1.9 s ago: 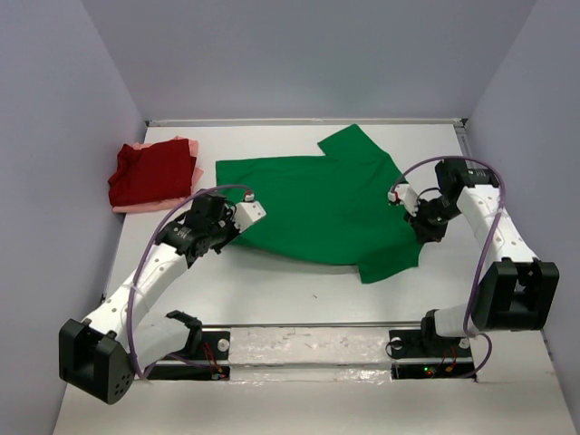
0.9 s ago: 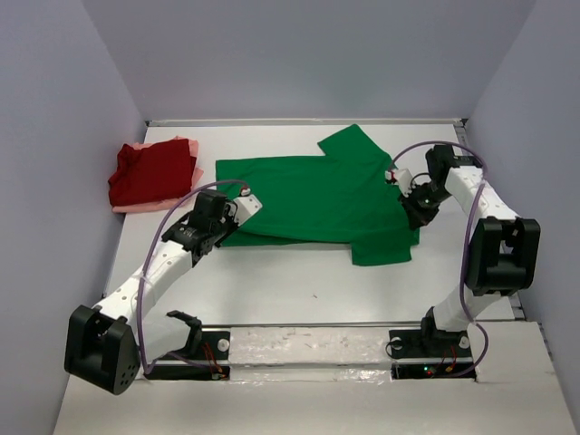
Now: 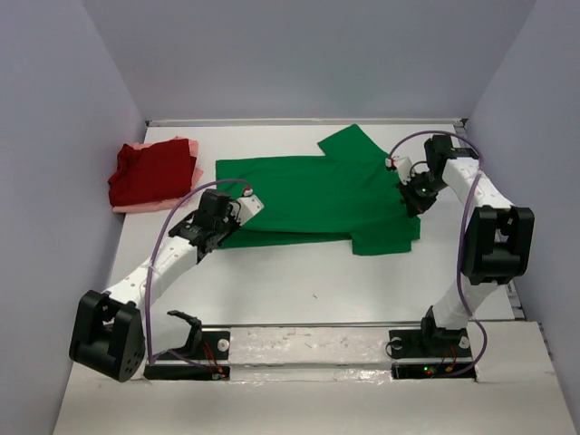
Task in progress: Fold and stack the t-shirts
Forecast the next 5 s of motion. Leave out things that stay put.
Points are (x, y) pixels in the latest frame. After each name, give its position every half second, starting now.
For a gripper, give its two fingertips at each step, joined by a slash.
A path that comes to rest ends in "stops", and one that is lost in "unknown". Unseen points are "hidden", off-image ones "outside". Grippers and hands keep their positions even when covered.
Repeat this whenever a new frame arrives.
robot's left gripper: (220, 225)/(220, 225) (217, 226)/(217, 226) (221, 248)/(221, 248) (224, 258)/(224, 258) (225, 254)/(225, 254) (224, 249)/(224, 249) (224, 249)/(224, 249) (221, 246)/(221, 246) (222, 245)/(222, 245) (221, 241)/(221, 242) (215, 232)/(217, 236)
robot's right gripper: (410, 215)/(410, 215) (418, 218)/(418, 218) (420, 232)/(420, 232) (415, 235)/(415, 235) (411, 228)/(411, 228) (410, 225)/(410, 225) (408, 220)/(408, 220) (408, 219)/(408, 219) (407, 211)/(407, 211) (404, 214)/(407, 212) (404, 210)/(411, 204)

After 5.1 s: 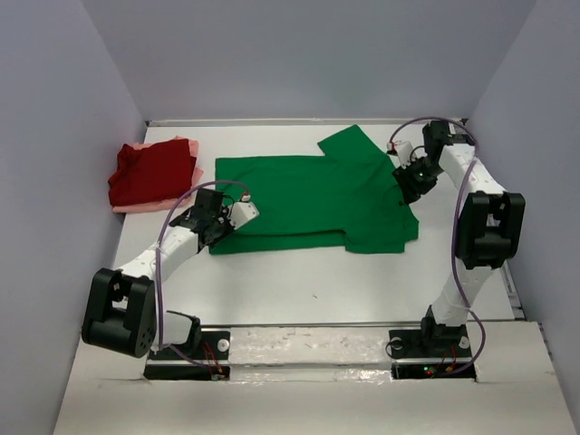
robot's left gripper: (214, 229)/(216, 233) (213, 225)/(216, 230) (210, 226)/(215, 233) (203, 221)/(210, 230) (191, 197)/(205, 205) (184, 202)/(198, 209) stops
robot's right gripper: (406, 203)/(414, 197) (415, 186)/(425, 177) (415, 193)/(425, 183) (412, 197)/(422, 189) (394, 264)/(398, 254) (378, 261)/(381, 253) (372, 250)/(374, 242) (373, 250)/(375, 243) (376, 255)/(378, 249) (376, 252)/(377, 248) (378, 248)/(378, 248)

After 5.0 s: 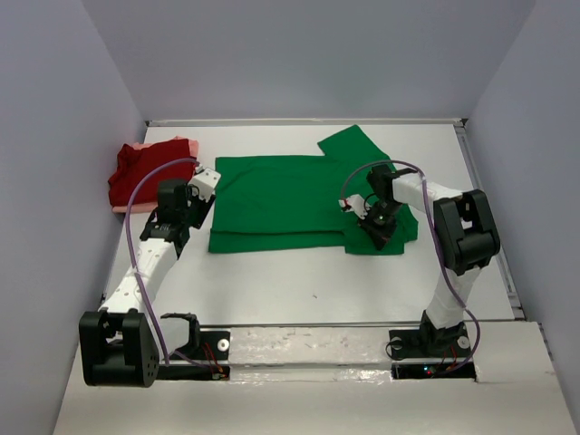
robot's right gripper: (378, 248)/(378, 248) (375, 246)/(378, 242) (374, 250)/(377, 242) (375, 261)/(378, 251) (376, 260)/(378, 250) (377, 254)/(378, 250) (378, 250)/(378, 250) (369, 235)/(369, 235) (371, 231)/(371, 231) (371, 218)/(371, 218) (368, 212)/(368, 212)

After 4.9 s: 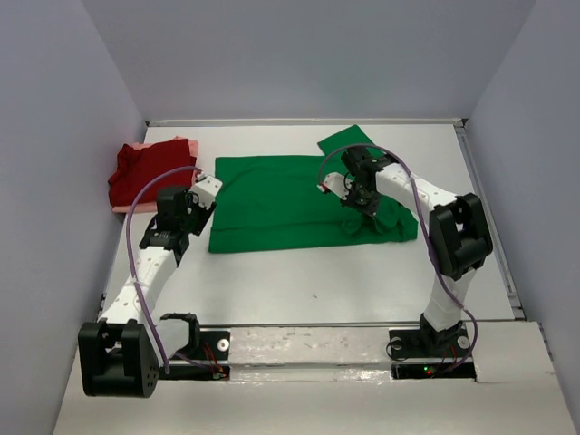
robot's left gripper: (187, 208)/(200, 216) (187, 209)/(201, 217) (187, 210)/(201, 218) (188, 210)/(201, 218) (188, 211)/(201, 219) (188, 209)/(201, 217) (189, 208)/(203, 217) (206, 158)/(220, 165) (207, 172)/(219, 174) (209, 164)/(221, 165) (209, 157)/(220, 157)
robot's right gripper: (369, 213)/(369, 213) (366, 208)/(366, 208) (366, 199)/(366, 199) (365, 206)/(369, 195) (361, 200)/(371, 176) (365, 180)/(377, 155) (384, 163)/(401, 142) (401, 128)/(422, 122) (388, 162)/(403, 158) (391, 158)/(406, 154) (393, 159)/(405, 155)

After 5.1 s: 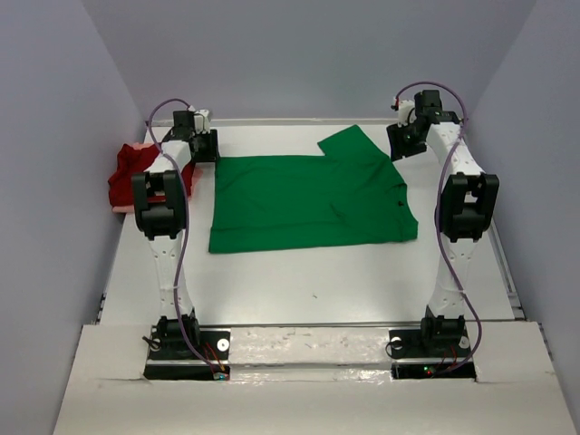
robot's left gripper: (209, 159)/(221, 159) (210, 158)/(220, 158) (216, 160)/(219, 159) (220, 160)/(220, 160) (219, 165)/(219, 165) (218, 166)/(218, 166) (218, 167)/(218, 167) (219, 167)/(219, 167) (219, 167)/(219, 167) (219, 166)/(219, 166) (218, 158)/(218, 158)
robot's right gripper: (393, 159)/(405, 156) (393, 163)/(404, 159) (395, 164)/(405, 161) (395, 164)/(404, 161) (385, 162)/(391, 160) (386, 158)/(393, 157) (388, 151)/(395, 149) (381, 151)/(388, 150) (380, 156)/(385, 155) stops

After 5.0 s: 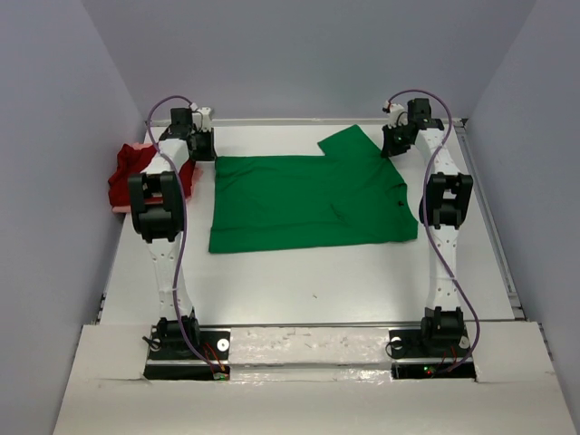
robot's left gripper: (218, 158)/(218, 158) (217, 150)/(217, 150) (217, 146)/(217, 146) (216, 151)/(216, 151) (215, 154)/(215, 154) (212, 153)/(212, 153) (214, 154)/(214, 154) stops
robot's right gripper: (381, 156)/(381, 156) (380, 154)/(380, 154) (387, 150)/(387, 150) (391, 155)/(391, 155) (392, 146)/(392, 146) (392, 153)/(392, 153) (383, 148)/(402, 137) (379, 152)/(387, 147) (376, 147)/(384, 143) (375, 149)/(382, 145) (376, 153)/(382, 149)

